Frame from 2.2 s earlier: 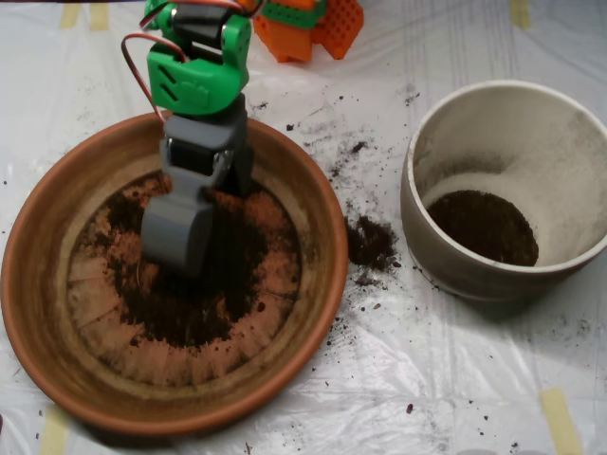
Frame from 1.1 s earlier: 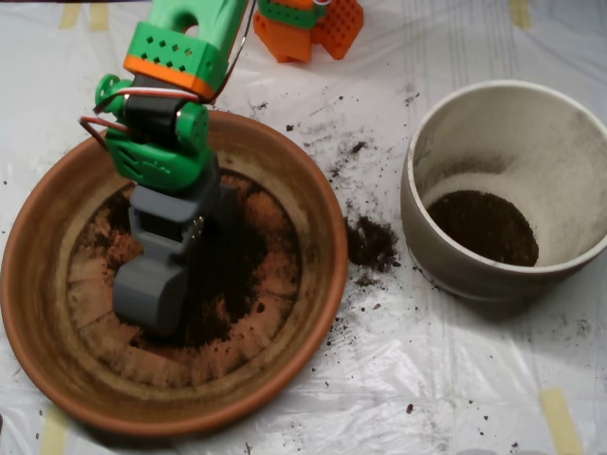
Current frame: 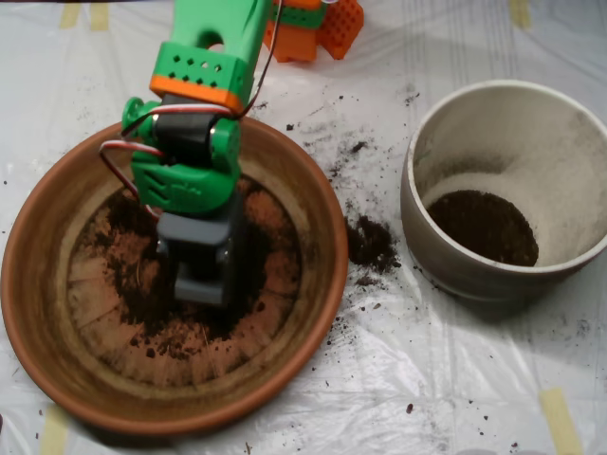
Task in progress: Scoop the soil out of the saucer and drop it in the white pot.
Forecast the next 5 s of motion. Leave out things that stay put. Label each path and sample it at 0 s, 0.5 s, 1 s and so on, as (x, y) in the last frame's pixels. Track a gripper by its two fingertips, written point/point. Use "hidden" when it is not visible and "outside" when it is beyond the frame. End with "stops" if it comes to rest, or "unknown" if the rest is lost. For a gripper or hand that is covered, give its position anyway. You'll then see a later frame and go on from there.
gripper: (210, 291)/(209, 293) (282, 225)/(282, 226) (358, 157)/(359, 157) (509, 127)/(514, 128) (526, 144)/outside (443, 126)/(501, 138) (246, 148)/(223, 176) (247, 200)/(229, 262) (255, 235)/(256, 316) (251, 250)/(258, 306) (253, 246)/(259, 271)

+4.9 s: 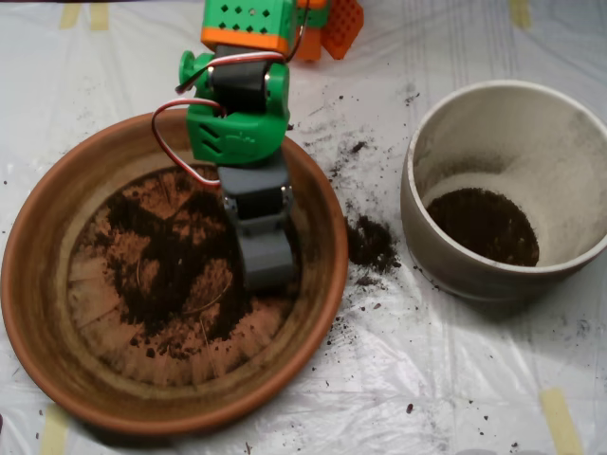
gripper: (253, 246)/(261, 281) (255, 240)/(255, 241) (270, 199)/(270, 200) (338, 110)/(338, 110) (492, 123)/(494, 123) (495, 144)/(571, 169) (422, 94)/(490, 107) (228, 144)/(194, 180) (200, 195)/(154, 257) (173, 245)/(124, 322) (169, 271)/(147, 312)

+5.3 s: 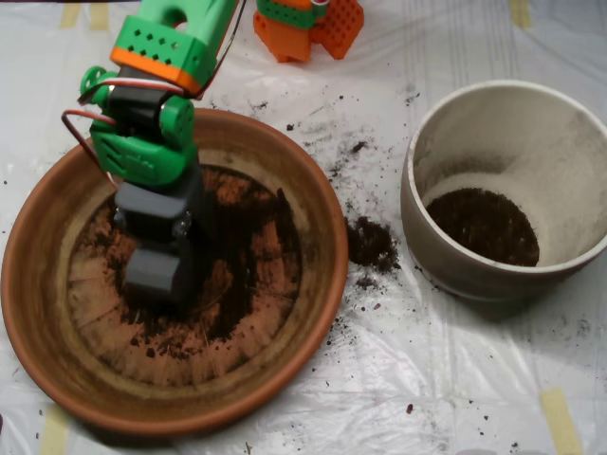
gripper: (175, 261)/(162, 288) (176, 245)/(174, 250) (204, 221)/(204, 222) (321, 151)/(322, 151) (491, 129)/(492, 129) (540, 132)/outside (378, 115)/(417, 124) (241, 135)/(211, 154) (197, 183)/(157, 221) (167, 216)/(122, 259) (155, 231)/(146, 240)

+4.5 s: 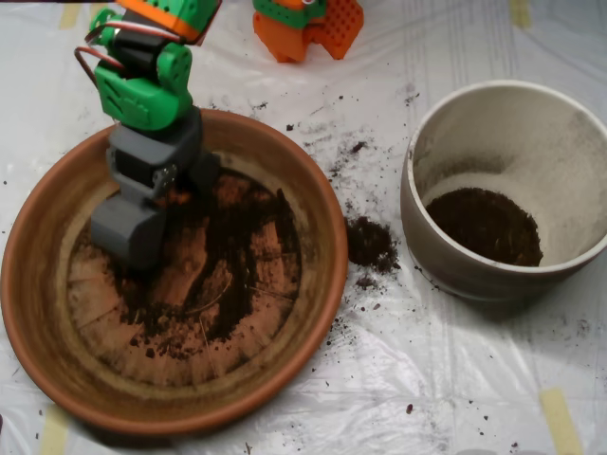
gripper: (167, 216)/(122, 259) (155, 231)/(146, 240) (193, 220)/(193, 220) (255, 180)/(255, 180) (414, 101)/(414, 101) (515, 120)/(600, 122) (363, 148)/(382, 174) (231, 181)/(222, 249) (218, 221)/(205, 324) (225, 235)/(220, 349) (222, 253)/(221, 330)

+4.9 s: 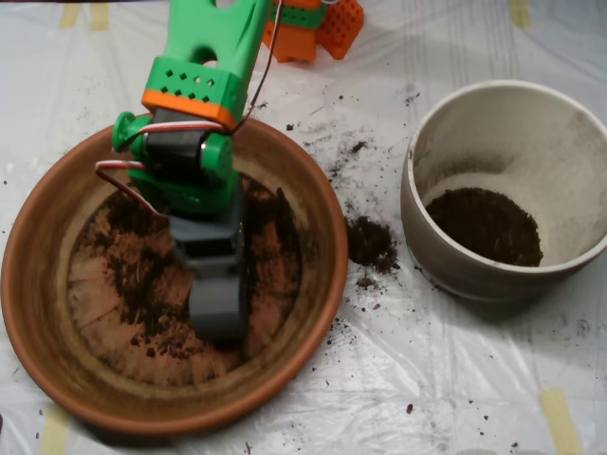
gripper: (222, 253)/(220, 333) (227, 237)/(228, 280) (228, 233)/(229, 258) (230, 212)/(230, 213) (252, 188)/(252, 189) (342, 157)/(342, 157) (529, 118)/(530, 118) (515, 119)/outside (327, 149)/(329, 189) (213, 175)/(179, 246) (199, 211)/(179, 311)

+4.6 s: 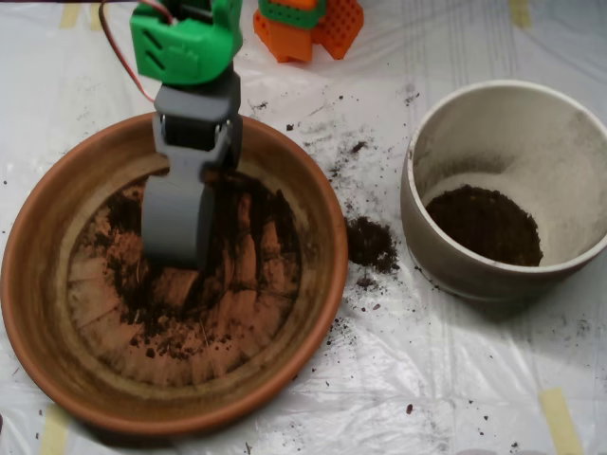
gripper: (205, 182)/(171, 263) (197, 219)/(183, 316) (200, 221)/(199, 269) (199, 210)/(199, 224) (198, 218)/(199, 222) (168, 223)/(168, 223) (255, 161)/(255, 161) (411, 132)/(411, 132) (488, 155)/(565, 181) (265, 165)/(239, 203) (126, 177)/(65, 203)

